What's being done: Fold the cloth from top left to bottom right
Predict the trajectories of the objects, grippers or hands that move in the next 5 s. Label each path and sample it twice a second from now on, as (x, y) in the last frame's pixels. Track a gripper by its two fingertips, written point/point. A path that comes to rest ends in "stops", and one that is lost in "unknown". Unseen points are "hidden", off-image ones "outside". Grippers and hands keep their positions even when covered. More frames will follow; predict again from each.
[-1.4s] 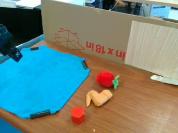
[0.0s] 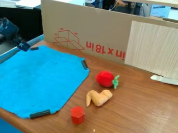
blue cloth: (37, 79) (37, 79) (37, 79) (37, 79) (37, 79) (37, 78) (37, 78) (38, 77) (38, 75) (38, 83) (38, 85)
black robot gripper: (28, 49)/(25, 46) (29, 48)/(26, 46) (31, 48)/(28, 46) (33, 48)/(31, 46) (35, 50)/(33, 48) (37, 51)/(34, 49) (36, 50)/(35, 48) (36, 48)/(35, 46) (34, 45)/(34, 42) (32, 66)/(32, 63) (34, 83)/(34, 80)

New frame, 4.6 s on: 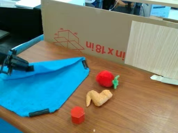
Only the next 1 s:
black robot gripper: (31, 70)/(31, 67) (35, 86)/(35, 83) (33, 94)/(34, 89)

